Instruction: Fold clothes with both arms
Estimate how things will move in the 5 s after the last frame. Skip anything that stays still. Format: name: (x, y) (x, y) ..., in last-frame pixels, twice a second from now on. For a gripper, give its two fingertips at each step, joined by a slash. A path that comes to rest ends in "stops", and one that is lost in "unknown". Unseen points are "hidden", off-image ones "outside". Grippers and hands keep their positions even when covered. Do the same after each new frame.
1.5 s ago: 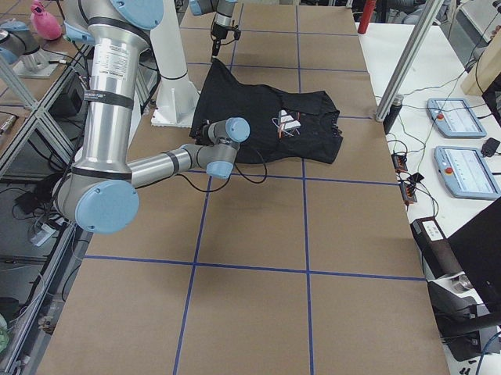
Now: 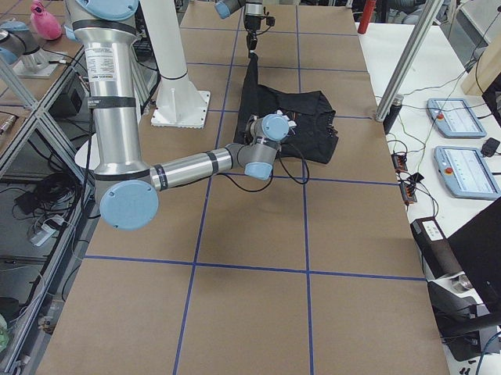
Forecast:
black t-shirt: (285, 122) (288, 122) (291, 122) (294, 122) (296, 122) stops
robot's left gripper: (248, 59)/(248, 59) (268, 62)/(268, 62) (283, 64)/(283, 64) (292, 68)/(292, 68) (300, 70)/(300, 70) (305, 73)/(305, 73) (306, 73)/(306, 73) (306, 73)/(306, 73) (310, 68)/(311, 68) stops
robot's right gripper: (243, 133)/(243, 134) (273, 132)/(273, 133) (296, 135)/(296, 135) (310, 143)/(310, 144) (316, 150)/(316, 150) (322, 146)/(322, 147) (322, 142)/(322, 143) (324, 142)/(324, 143) (330, 142)/(329, 142) (331, 146)/(330, 146) (332, 147)/(331, 148)

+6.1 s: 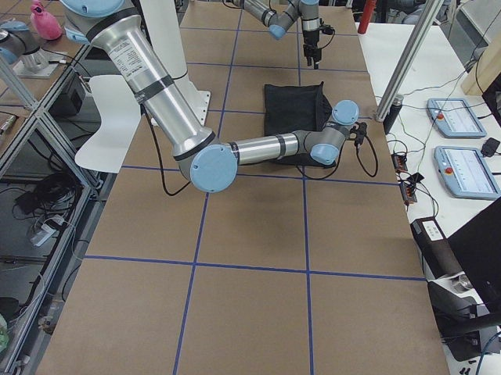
black t-shirt: (300, 125) (300, 125) (300, 125) (300, 125) (300, 125) (299, 125) (291, 124) (279, 122) (264, 120) (260, 120) (260, 120)
robot's left gripper: (311, 68)/(315, 70) (309, 64)/(317, 67) (309, 62)/(317, 65) (309, 61)/(316, 64) (309, 61)/(316, 64) (309, 61)/(316, 64) (308, 61)/(316, 64) (307, 61)/(315, 64) (307, 61)/(314, 65) (304, 62)/(311, 65) (291, 68)/(296, 72)
robot's right gripper: (331, 134)/(328, 145) (324, 129)/(318, 149) (293, 143)/(286, 161) (281, 148)/(275, 166) (277, 149)/(271, 165) (270, 154)/(269, 156) (254, 143)/(254, 144) (224, 119)/(224, 120) (205, 107)/(205, 107) (221, 94)/(217, 106) (247, 87)/(241, 105)

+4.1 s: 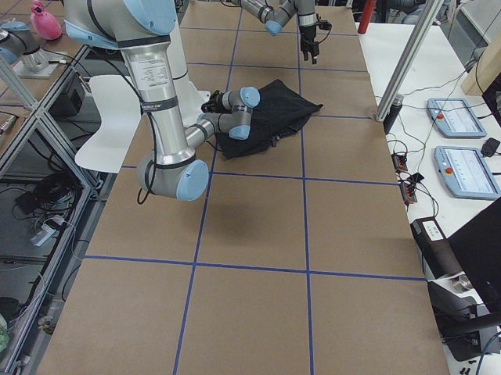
black t-shirt: (260, 120) (260, 120) (260, 120) (260, 120) (260, 120) (260, 120) (260, 120) (261, 118) (264, 116) (268, 113) (273, 111)
robot's left gripper: (307, 62)/(314, 65) (301, 63)/(307, 66) (287, 71)/(292, 76) (279, 75)/(284, 81) (275, 79)/(280, 85) (275, 80)/(279, 85) (275, 81)/(279, 86) (276, 83)/(278, 85) (277, 83)/(277, 83) (283, 78)/(283, 78) (297, 75)/(297, 76)
robot's right gripper: (205, 104)/(205, 105) (230, 91)/(226, 105) (253, 86)/(247, 105) (261, 85)/(255, 104) (262, 85)/(256, 104) stops

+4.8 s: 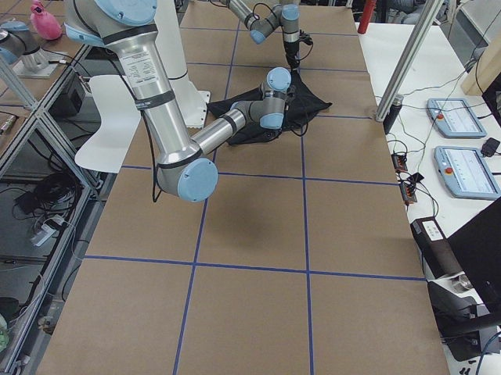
black t-shirt: (270, 111) (278, 111) (286, 110) stops
robot's left gripper: (292, 74)/(292, 74) (309, 81)/(310, 81) (324, 83)/(324, 83) (333, 85)/(333, 85) (333, 83)/(336, 85) (333, 72)/(340, 76) (322, 65)/(326, 69) (313, 57)/(316, 61) (306, 50)/(308, 54) stops
robot's right gripper: (265, 86)/(259, 105) (268, 86)/(262, 105) (270, 87)/(264, 106) (271, 87)/(265, 106) (271, 86)/(265, 105) (275, 84)/(268, 104) (279, 85)/(274, 105) (278, 92)/(276, 111) (275, 97)/(275, 115) (262, 92)/(264, 105) (249, 95)/(251, 106)

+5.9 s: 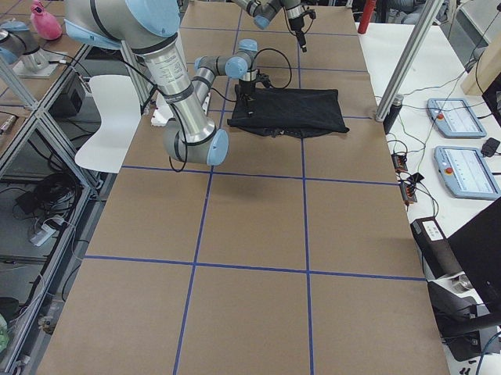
robot's right gripper: (243, 108)/(249, 117) (245, 112)/(251, 121) (246, 115)/(252, 124) (248, 117)/(253, 126) (249, 118)/(254, 127) (250, 119)/(256, 128) (251, 122)/(256, 131) (252, 128)/(257, 138) (247, 136)/(252, 146) (249, 130)/(254, 141) (254, 125)/(259, 134)

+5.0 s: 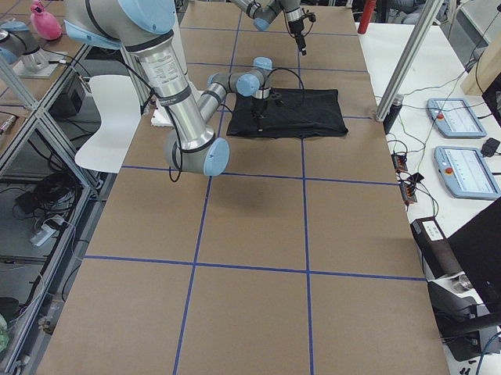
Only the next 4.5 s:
robot's right gripper: (254, 125)/(259, 134) (253, 127)/(258, 136) (257, 129)/(261, 139) (260, 135)/(265, 145) (262, 132)/(267, 143) (258, 126)/(263, 136) (253, 125)/(259, 135) (255, 128)/(261, 138) (259, 131)/(264, 141) (262, 137)/(267, 148)

